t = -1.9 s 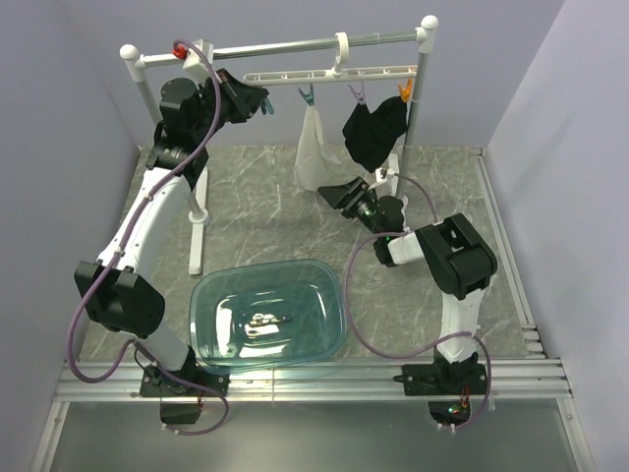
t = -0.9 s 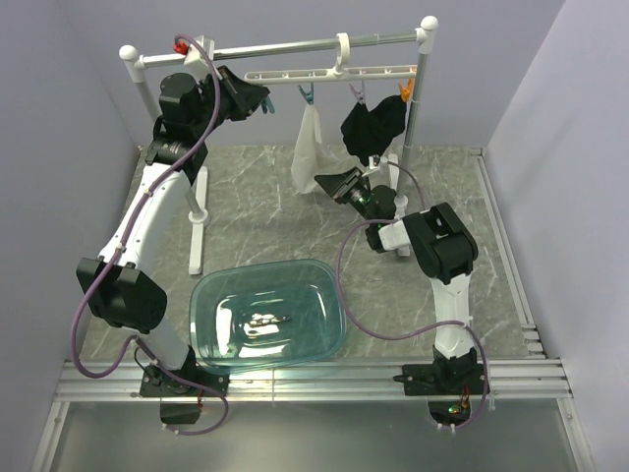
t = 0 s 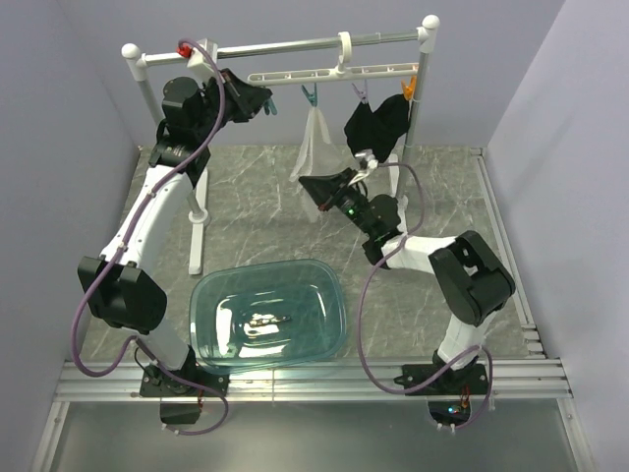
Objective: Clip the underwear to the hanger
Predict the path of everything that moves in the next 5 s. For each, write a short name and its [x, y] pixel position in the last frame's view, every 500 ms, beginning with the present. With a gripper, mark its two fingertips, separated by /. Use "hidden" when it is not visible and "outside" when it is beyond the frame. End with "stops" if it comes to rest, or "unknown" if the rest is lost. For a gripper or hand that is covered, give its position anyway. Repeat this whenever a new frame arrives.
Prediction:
white underwear: [316, 164] [311, 163] [307, 163] [304, 164] [304, 166] [303, 165] [303, 163] [303, 161] [304, 161] [300, 159] [297, 158]
white clip hanger: [334, 72] [341, 73] [349, 74] [355, 75] [360, 75] [361, 75] [361, 74] [361, 74] [362, 74] [351, 74] [332, 74]
teal clothespin: [267, 103] [272, 113] [277, 122] [281, 130] [284, 135] [285, 137] [285, 136] [285, 135] [286, 135] [275, 117] [255, 91]
black underwear: [375, 129] [381, 125] [386, 122] [391, 118] [395, 117] [397, 116] [398, 115] [398, 114] [397, 115] [380, 123] [359, 136]
robot's left gripper: [269, 93]/[270, 93] [280, 115]/[280, 115] [281, 116]/[282, 116] [286, 123]/[287, 123] [291, 129]/[291, 129] [291, 132]/[291, 132] [290, 131]/[291, 131] [291, 131]/[291, 132] [290, 130]/[291, 131] [284, 133]/[293, 138] [266, 139]/[283, 145]
robot's right gripper: [302, 176]/[302, 176] [293, 172]/[293, 172] [288, 161]/[288, 161] [278, 169]/[278, 169] [273, 154]/[273, 154] [274, 153]/[274, 153] [278, 145]/[278, 145] [279, 138]/[279, 138] [281, 137]/[281, 137] [284, 145]/[284, 145] [288, 143]/[288, 143]

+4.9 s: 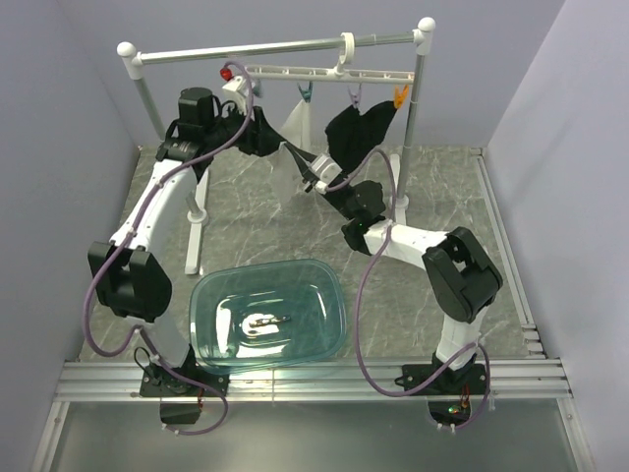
white underwear: [292, 156] [312, 162] [304, 164] [309, 165] [307, 167] [307, 168] [301, 170] stops
black underwear: [357, 135] [367, 139] stops
robot's left gripper: [274, 137]/[287, 142] [248, 131]/[271, 141] [244, 118]/[275, 123] [248, 137]/[272, 147] [284, 194]/[295, 207] [284, 208]/[293, 222] [283, 195]/[291, 203] [286, 197]/[286, 197] [290, 197]/[290, 197] [290, 195]/[290, 195] [287, 192]/[287, 192]
robot's right gripper: [287, 142]/[287, 142] [294, 154]/[294, 154] [295, 156]/[295, 156] [302, 172]/[302, 172] [298, 189]/[298, 189] [289, 196]/[289, 196] [282, 193]/[282, 193] [305, 178]/[315, 168] [310, 192]/[310, 165] [298, 195]/[294, 171] [290, 197]/[286, 179]

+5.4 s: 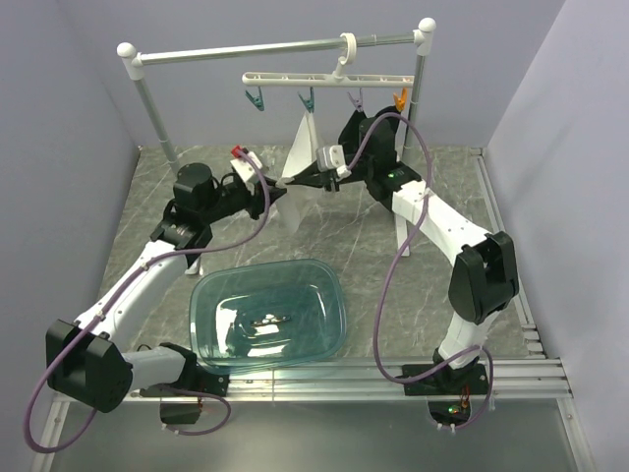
white underwear: [302, 173] [297, 177] [298, 179] [297, 179] [294, 177] [291, 177] [291, 176] [290, 176] [289, 174] [286, 169] [280, 160]
robot's left gripper: [282, 185]/[285, 189] [253, 161]/[264, 165] [254, 154]/[265, 158] [229, 103]/[255, 106] [239, 104]/[272, 101] [236, 96]/[267, 88] [248, 92]/[257, 90] [246, 92]/[263, 89] [245, 85]/[257, 83] [248, 86]/[258, 85] [251, 89]/[260, 88]
robot's right gripper: [285, 182]/[285, 182] [281, 170]/[281, 170] [280, 178]/[280, 178] [281, 175]/[281, 175] [279, 170]/[279, 170] [274, 169]/[274, 169] [274, 169]/[274, 169] [273, 166]/[273, 166] [273, 165]/[273, 165] [269, 147]/[269, 147] [263, 137]/[263, 137]

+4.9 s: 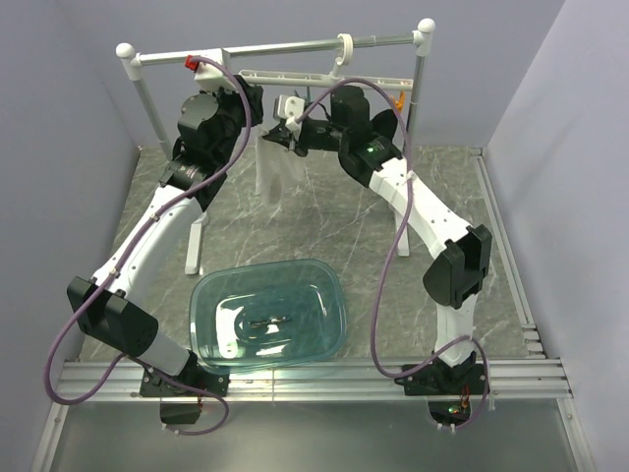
white underwear: [280, 160] [280, 159] [279, 157] [278, 155] [278, 155] [278, 155] [277, 152] [278, 149] [278, 146] stops
robot's left gripper: [250, 88]/[260, 87] [251, 91]/[260, 90] [252, 91]/[261, 91] [252, 92]/[262, 92] [254, 95]/[263, 95] [254, 96]/[263, 96] [254, 96]/[263, 96] [254, 99]/[264, 99] [242, 97]/[270, 97] [225, 115]/[262, 115] [213, 168]/[249, 164]
robot's right gripper: [263, 137]/[263, 137] [263, 132]/[263, 132] [262, 129]/[262, 129] [262, 126]/[262, 126] [262, 126]/[262, 126] [262, 124]/[262, 124] [262, 117]/[262, 117] [262, 115]/[262, 115] [262, 114]/[262, 114] [263, 125]/[265, 120] [268, 155]/[278, 119]

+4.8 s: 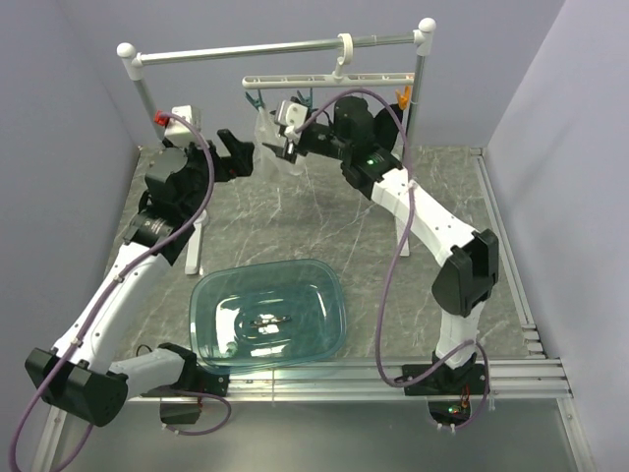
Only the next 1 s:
robot's left gripper: [216, 147]/[251, 143] [215, 195]/[249, 195] [223, 199]/[256, 201]
robot's right gripper: [262, 143]/[270, 115] [303, 172]/[321, 135] [384, 203]/[414, 192]

